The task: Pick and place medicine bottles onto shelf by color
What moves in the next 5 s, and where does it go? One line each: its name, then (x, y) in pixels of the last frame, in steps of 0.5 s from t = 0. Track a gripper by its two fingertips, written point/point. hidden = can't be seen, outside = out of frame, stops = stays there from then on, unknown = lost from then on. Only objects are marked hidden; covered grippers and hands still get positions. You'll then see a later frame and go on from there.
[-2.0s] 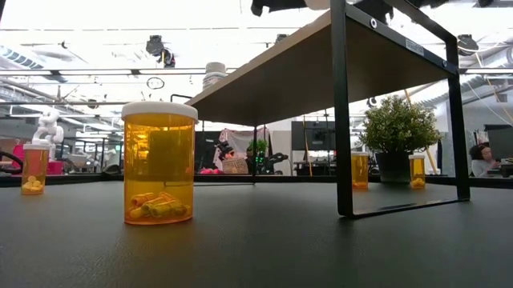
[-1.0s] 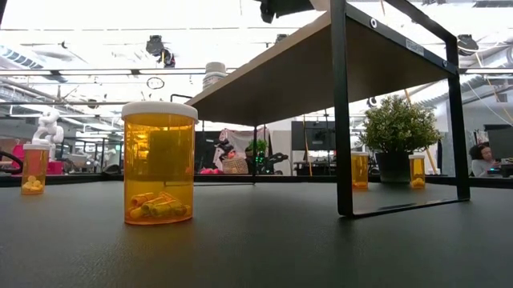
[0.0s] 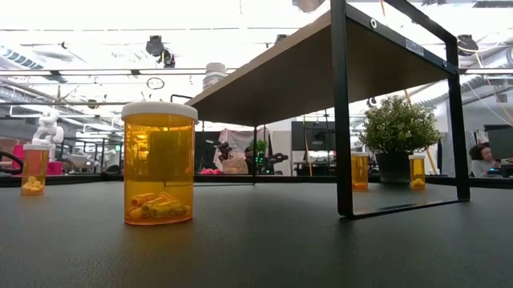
white medicine bottle: (309, 2) (286, 28) (265, 52) (259, 67) hidden hidden hidden hidden hidden hidden hidden
left gripper: outside outside (178, 10)/(184, 1) (172, 8)/(174, 5) stops
right gripper: outside outside (256, 41)/(274, 45) (249, 58)/(267, 60) (245, 62)/(262, 65) (244, 64)/(261, 67) (241, 66)/(262, 69) (246, 65)/(268, 68) (252, 63)/(274, 65) (259, 61)/(280, 63) (261, 65)/(281, 66)

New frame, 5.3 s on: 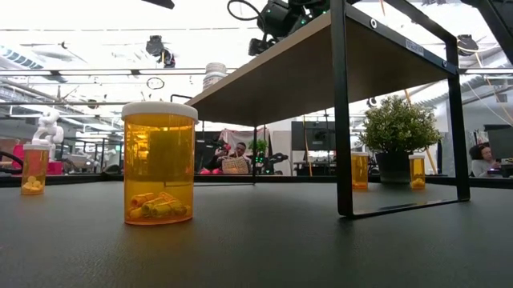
left gripper: (172, 8)/(174, 5) (172, 8)/(174, 5) (173, 8)/(174, 5) (177, 12)/(179, 7) (184, 29)/(188, 18) (169, 32)/(173, 25) (161, 37)/(166, 33) (179, 49)/(185, 44) (141, 39)/(188, 86) (147, 121)/(184, 114) (137, 142)/(172, 128)
right gripper: (261, 68)/(281, 68) (265, 66)/(285, 66) (280, 53)/(301, 53) (313, 33)/(333, 33) (351, 33)/(370, 30) (361, 41)/(379, 38) (370, 46)/(387, 45) stops

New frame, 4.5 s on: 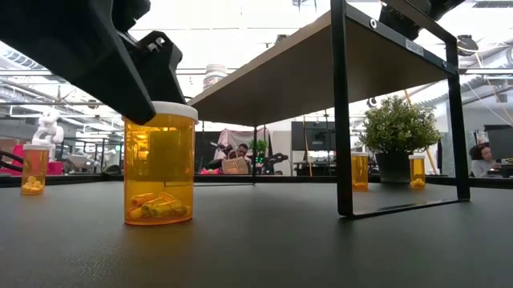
large amber capsule bottle: (159, 163) (159, 163) (163, 156) (166, 71) (198, 18) (222, 10) (233, 28) (236, 59) (240, 72) stops
left gripper: (147, 121)/(184, 114) (137, 142)/(172, 128) (143, 134)/(177, 130) (147, 39)/(178, 58) (178, 5)/(201, 13) (210, 4)/(220, 9) (232, 16)/(231, 27) (238, 47)/(235, 56) (241, 63)/(234, 68) (239, 63)/(232, 67) (243, 59)/(234, 64)

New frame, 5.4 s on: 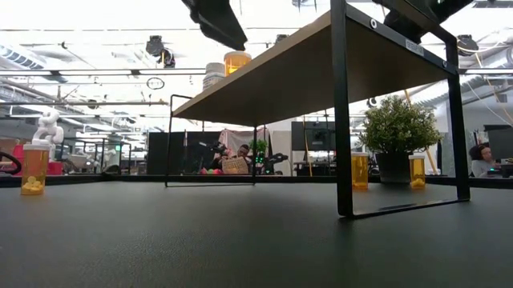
left gripper: (246, 41)/(243, 50) (212, 22)/(212, 35) (198, 14)/(200, 28) (203, 6)/(203, 21) (204, 2)/(204, 18) stops
right gripper: (373, 56)/(390, 54) (361, 100)/(376, 96) (359, 123)/(370, 122) (354, 138)/(363, 140) (353, 147)/(361, 150) (350, 152)/(358, 154) (346, 155)/(353, 154) (349, 149)/(355, 151) (347, 150)/(354, 151) (345, 153)/(352, 152) (344, 154)/(351, 153)

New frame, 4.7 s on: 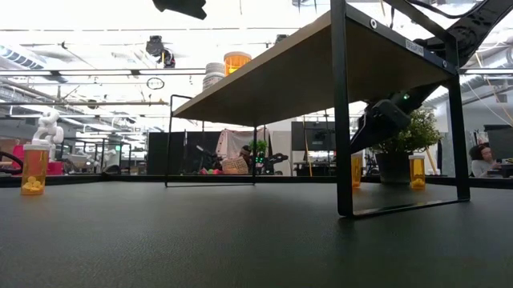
small amber pill bottle: (352, 170) (352, 170) (352, 170) (351, 168) (346, 169) (343, 170) (343, 170) (343, 161) (344, 139) (346, 97) (327, 63)
right gripper: (345, 154)/(351, 153) (344, 154)/(350, 153) (344, 152)/(350, 151) (351, 144)/(356, 146) (343, 141)/(350, 143) (337, 148)/(345, 150) (337, 161)/(345, 162) (337, 150)/(345, 151) (338, 124)/(346, 126) (341, 82)/(349, 85) (323, 51)/(329, 53)

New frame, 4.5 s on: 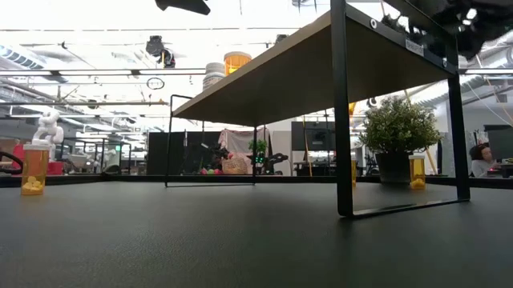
small amber pill bottle: (346, 97) (327, 63) (307, 30) (292, 6) (282, 12) (276, 37) (270, 58) hidden hidden hidden hidden
left gripper: (208, 0)/(209, 14) (203, 4)/(204, 18) (198, 8)/(200, 22) (194, 11)/(196, 25) (195, 11)/(196, 25) (195, 11)/(196, 25) (195, 11)/(197, 24) (196, 10)/(197, 24) (196, 10)/(197, 24) (196, 10)/(197, 24) (189, 10)/(192, 24)
right gripper: (341, 82)/(349, 85) (323, 51)/(329, 53) (305, 20)/(310, 21) (291, 0)/(296, 0) (281, 3)/(287, 5) (274, 20)/(282, 29) (270, 42)/(276, 50) (272, 52)/(278, 59) (272, 53)/(277, 61) (274, 52)/(274, 62) (289, 39)/(288, 49)

